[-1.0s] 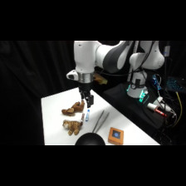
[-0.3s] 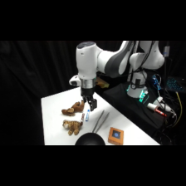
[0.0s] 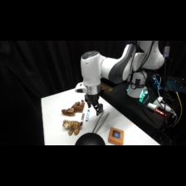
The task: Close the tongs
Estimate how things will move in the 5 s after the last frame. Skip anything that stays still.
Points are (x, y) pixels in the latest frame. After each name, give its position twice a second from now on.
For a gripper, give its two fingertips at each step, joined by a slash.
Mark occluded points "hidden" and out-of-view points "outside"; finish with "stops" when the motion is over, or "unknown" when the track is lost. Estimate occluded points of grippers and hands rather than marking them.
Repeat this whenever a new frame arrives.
gripper: (90, 107)/(98, 115) (96, 113)/(106, 118) (97, 115)/(107, 119) (97, 118)/(107, 122) (96, 120)/(105, 124) (96, 121)/(101, 123) (97, 121)/(100, 123) (94, 119)/(101, 123) (92, 117)/(101, 122) (89, 111)/(98, 117) (86, 102)/(94, 109)

